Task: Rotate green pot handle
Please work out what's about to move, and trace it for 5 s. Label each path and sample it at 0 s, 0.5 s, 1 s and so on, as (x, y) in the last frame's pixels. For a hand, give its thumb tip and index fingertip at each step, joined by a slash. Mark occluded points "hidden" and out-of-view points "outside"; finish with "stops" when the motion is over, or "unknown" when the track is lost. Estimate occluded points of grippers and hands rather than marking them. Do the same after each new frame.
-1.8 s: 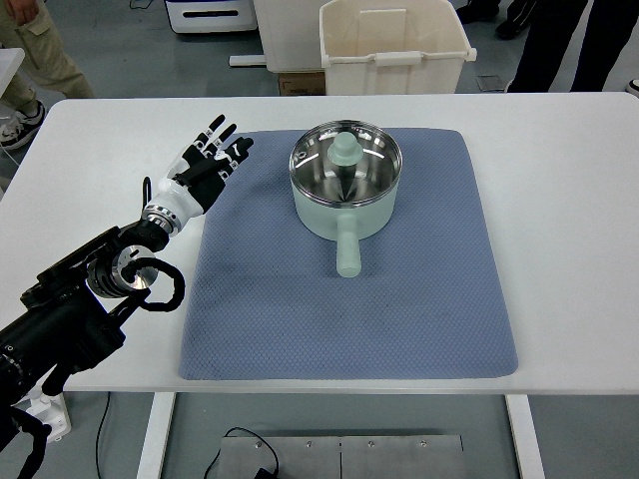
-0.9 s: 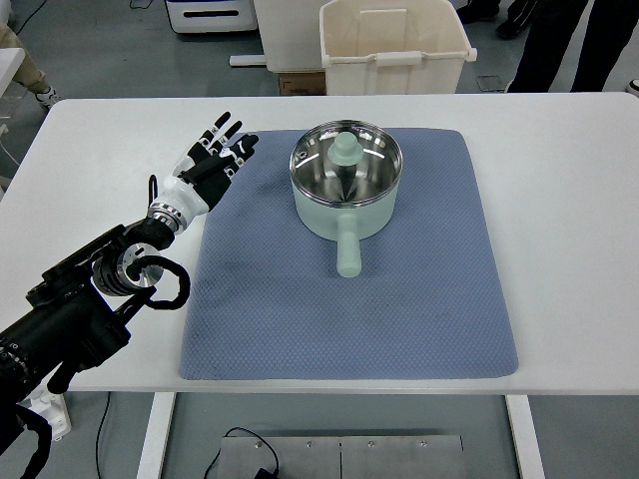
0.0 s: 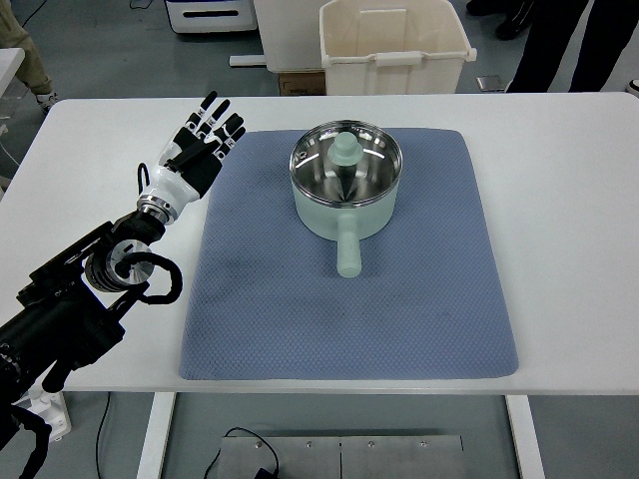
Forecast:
black and white robot hand: (241, 120)/(214, 93) (257, 83)/(242, 23) (328, 127)/(338, 17) (397, 184)/(446, 47) (426, 258)/(524, 149) (379, 311)/(492, 260) (326, 315)/(432, 288) (303, 306)/(401, 287) (295, 299)/(392, 287) (281, 294)/(379, 289) (256, 288)/(350, 291)

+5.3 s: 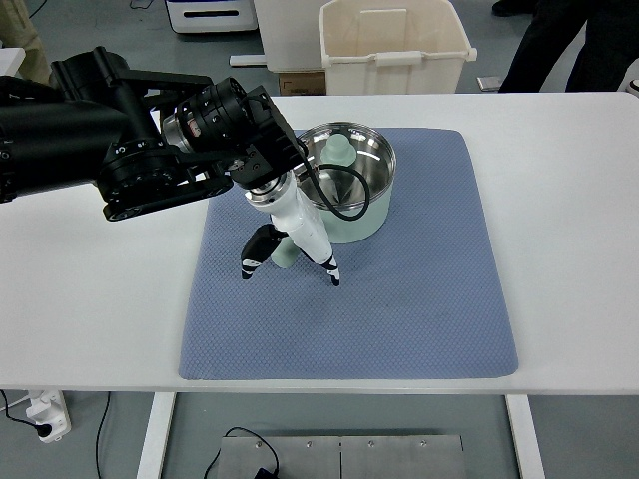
green pot with lid: (335, 187) (328, 185) (322, 180) (316, 174) stops
black and white robot hand: (246, 277)/(336, 284) (216, 267)/(304, 279) (199, 243)/(286, 254) (194, 225)/(277, 232) (200, 244)/(286, 254) (270, 341)/(368, 350) (436, 292)/(547, 215) (374, 99)/(406, 5) (270, 59)/(270, 18) (233, 65)/(215, 46) (216, 79)/(197, 67)

